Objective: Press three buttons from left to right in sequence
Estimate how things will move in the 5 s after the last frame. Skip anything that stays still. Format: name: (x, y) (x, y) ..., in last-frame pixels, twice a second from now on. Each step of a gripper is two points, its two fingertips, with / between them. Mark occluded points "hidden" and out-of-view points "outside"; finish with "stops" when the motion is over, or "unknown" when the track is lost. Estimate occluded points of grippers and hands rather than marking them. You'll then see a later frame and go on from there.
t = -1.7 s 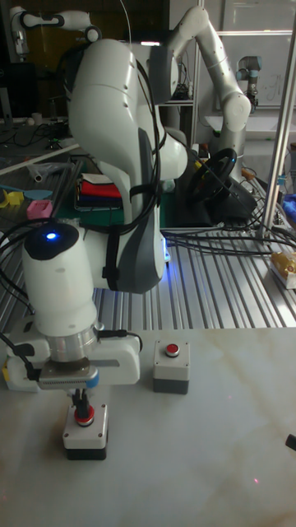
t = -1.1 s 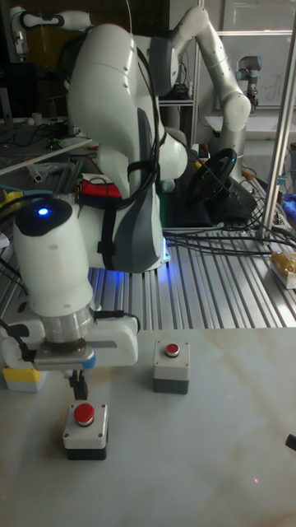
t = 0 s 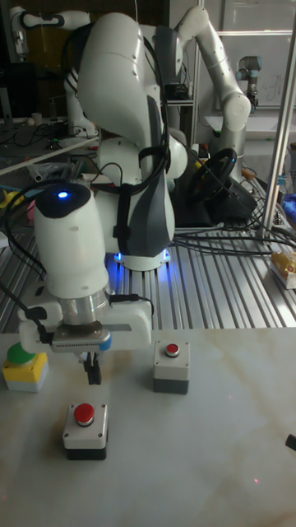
robot gripper: (92, 383)/(98, 383) (101, 378)/(106, 378) (109, 373)/(115, 373) (113, 370)/(121, 370) (109, 370)/(126, 369) (105, 369)/(131, 369) (101, 369)/(136, 368) (96, 368)/(141, 367) (97, 366)/(147, 364) (103, 362)/(152, 359) (107, 359)/(155, 356)

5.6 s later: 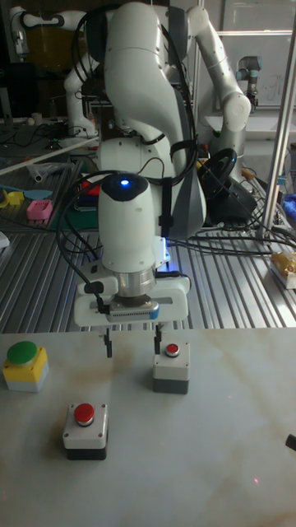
robot gripper: (110, 357)/(157, 353) (113, 353)/(160, 350) (117, 349)/(164, 347) (121, 346)/(167, 344) (126, 342)/(172, 342) stops

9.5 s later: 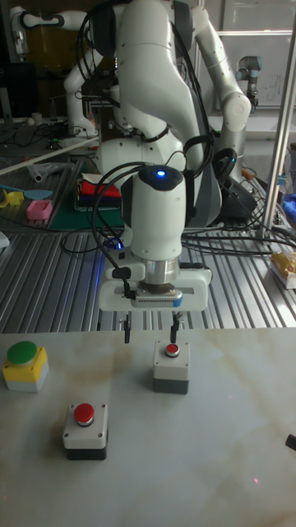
robot gripper: (127, 342)/(173, 342) (132, 343)/(177, 345) (133, 343)/(178, 345) (132, 342)/(177, 343) (131, 343)/(176, 346) (128, 346)/(174, 348) stops

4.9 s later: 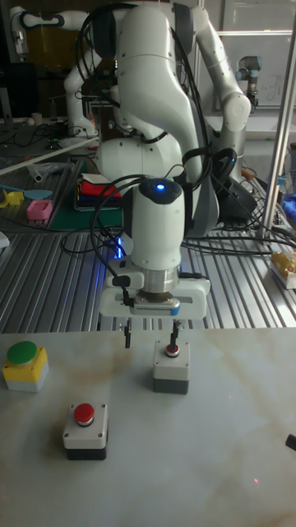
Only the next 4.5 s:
robot gripper: (127, 347)/(173, 350) (127, 348)/(173, 350) (128, 349)/(173, 351) (128, 351)/(173, 352) (126, 340)/(171, 341) (121, 330)/(168, 331) (113, 324)/(163, 325) (108, 325)/(159, 325) (103, 328)/(155, 326) (100, 329)/(153, 326)

